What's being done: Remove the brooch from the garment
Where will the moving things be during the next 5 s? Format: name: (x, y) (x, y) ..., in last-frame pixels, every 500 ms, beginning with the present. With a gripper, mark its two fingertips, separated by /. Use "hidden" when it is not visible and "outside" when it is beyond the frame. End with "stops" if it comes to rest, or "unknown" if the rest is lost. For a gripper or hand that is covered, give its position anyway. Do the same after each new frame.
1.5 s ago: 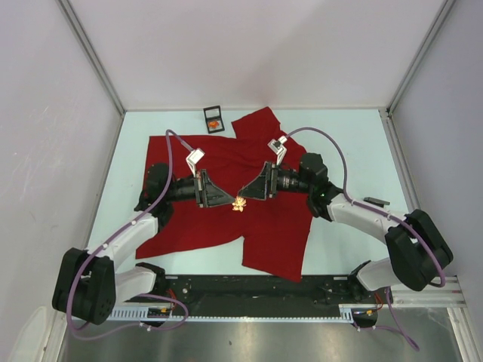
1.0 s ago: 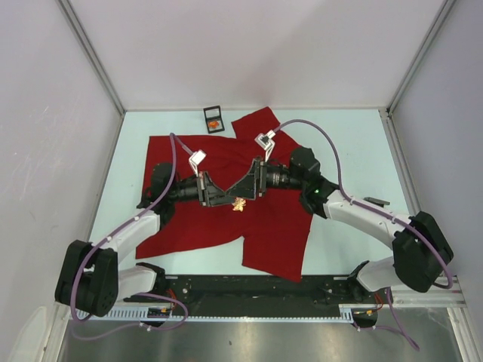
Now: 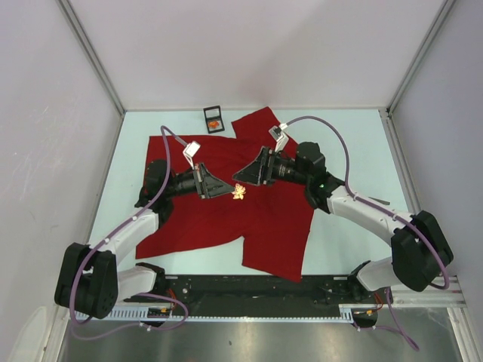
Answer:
right gripper: (233, 179)/(232, 176) (236, 181)/(236, 179) (239, 184)/(239, 181) (237, 189)/(236, 186) (236, 190)/(235, 187) (234, 190)/(234, 188) (233, 191)/(233, 188) (227, 191)/(227, 188) (233, 191)/(233, 188) stops

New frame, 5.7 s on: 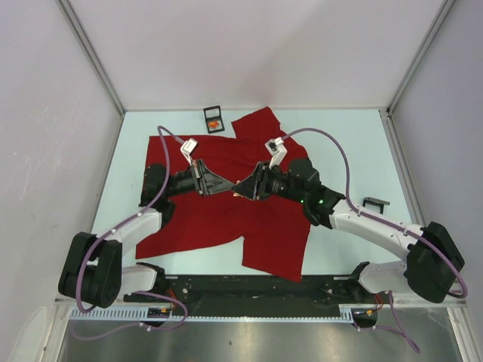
gold brooch: (239, 189) (239, 191) (240, 193) (274, 196) (311, 200) hidden hidden hidden hidden hidden hidden
left gripper: (236, 186)/(235, 184) (237, 189)/(236, 187) (238, 191)/(237, 189) (235, 184)/(233, 181) (232, 178)/(230, 174) (238, 191)/(233, 182) (243, 203)/(236, 189) (248, 214)/(239, 196) stops
right gripper: (232, 191)/(232, 188) (235, 193)/(235, 190) (241, 195)/(241, 192) (275, 199)/(275, 194) (313, 204)/(313, 198) (332, 208)/(331, 202) (351, 212)/(349, 207) (368, 215)/(365, 210) stops

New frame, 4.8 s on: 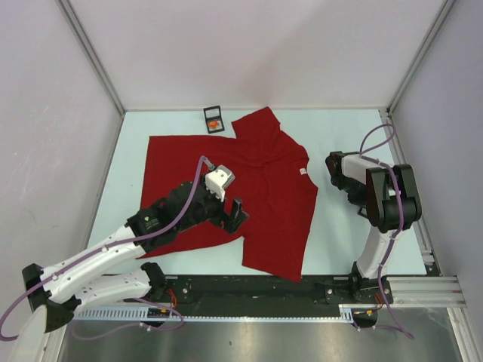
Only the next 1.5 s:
left gripper: (248, 216)/(239, 199) (248, 216)/(239, 199) (246, 211)/(236, 191) (246, 205)/(230, 183)
right gripper: (368, 213)/(365, 209) (366, 213)/(364, 205) (340, 199)/(336, 194) (334, 196)/(329, 192)

